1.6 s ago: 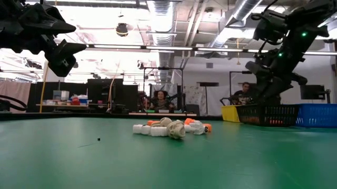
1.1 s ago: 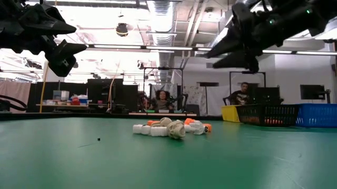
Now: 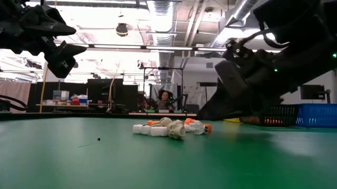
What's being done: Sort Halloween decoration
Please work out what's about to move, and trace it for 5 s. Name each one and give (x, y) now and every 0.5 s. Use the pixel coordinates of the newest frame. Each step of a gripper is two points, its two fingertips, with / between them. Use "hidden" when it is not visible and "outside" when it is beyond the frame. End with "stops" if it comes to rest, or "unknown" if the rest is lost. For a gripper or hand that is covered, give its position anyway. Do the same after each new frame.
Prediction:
orange toy figure with black markings: (206, 128) (206, 128) (206, 128) (206, 128) (207, 128) (207, 128) hidden hidden hidden hidden (268, 95)
robot's right gripper: (198, 116)/(210, 119) (197, 126)/(209, 129) (195, 128)/(208, 132) (206, 133)/(208, 133) (211, 105)/(211, 105) (203, 109)/(212, 112) (195, 130)/(206, 131) (202, 127)/(204, 127) (236, 75)/(237, 75) (268, 82)/(270, 81) (262, 94)/(271, 94)

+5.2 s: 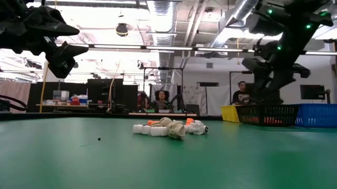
orange toy figure: (190, 122) (190, 122) (190, 122) (190, 122) (190, 122) (190, 122) (224, 83) (267, 78) (268, 100) (268, 120) (268, 120)
robot's right gripper: (253, 93)/(266, 94) (198, 74)/(208, 84) (173, 104)/(188, 111) (183, 109)/(199, 115) (183, 124)/(199, 130) (190, 124)/(191, 124) (217, 80)/(218, 80) (263, 75)/(263, 75) (258, 95)/(269, 91) (203, 71)/(212, 77) (160, 94)/(176, 96)

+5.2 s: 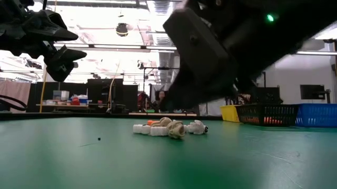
beige toy skull: (176, 130) hidden hidden hidden hidden hidden (260, 71) hidden hidden hidden hidden
robot's right gripper: (163, 106)/(180, 105) (173, 136)/(192, 134) (164, 134)/(182, 133) (168, 139)/(178, 138) (182, 98)/(190, 99) (240, 58)/(247, 57) (258, 71)/(265, 71) (255, 91)/(261, 91) (253, 96)/(266, 96) (202, 83)/(209, 88) (160, 94)/(165, 99)

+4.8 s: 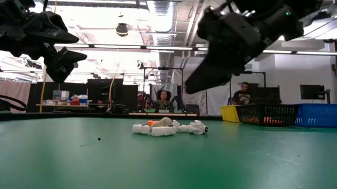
robot's right gripper: (185, 85)/(186, 92) (147, 111)/(152, 112) (154, 121)/(159, 120) (155, 133)/(159, 131) (156, 130)/(158, 129) (169, 82)/(171, 83) (240, 77)/(244, 75) (251, 91)/(257, 90) (246, 99)/(258, 97) (185, 80)/(191, 83) (151, 108)/(158, 107)

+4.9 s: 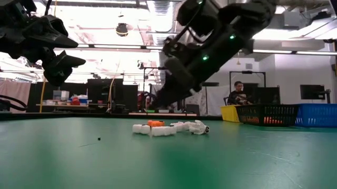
orange toy figure: (154, 123) (154, 123) (154, 123) (154, 123) (155, 123) (155, 123) (155, 123) (155, 123) (160, 122) (169, 121) (168, 123)
robot's right gripper: (154, 105)/(161, 105) (153, 122)/(160, 120) (160, 126)/(163, 126) (159, 121)/(159, 121) (188, 91)/(188, 91) (155, 110)/(160, 110) (153, 121)/(158, 120) (158, 128)/(160, 128) (168, 104)/(168, 104) (180, 89)/(181, 89) (167, 127)/(170, 123)

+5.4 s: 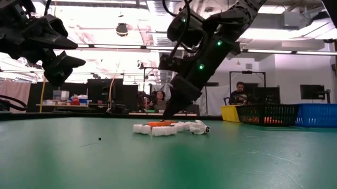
orange toy figure: (169, 123) (169, 123) (174, 116) (196, 87) (229, 91) (255, 99) hidden hidden hidden hidden hidden
robot's left gripper: (86, 61)/(80, 46) (86, 61)/(80, 47) (85, 63)/(79, 48) (85, 63)/(79, 48) (85, 62)/(79, 48) (84, 63)/(78, 49) (84, 62)/(77, 47) (84, 36)/(74, 18) (78, 3)/outside outside (70, 13)/outside
robot's right gripper: (164, 118)/(166, 116) (164, 125)/(167, 124) (167, 126)/(167, 126) (187, 90)/(187, 90) (243, 77)/(243, 77) (254, 98)/(255, 98) (237, 96)/(243, 96) (174, 10)/(176, 20) outside/(178, 4) outside outside/(220, 0)

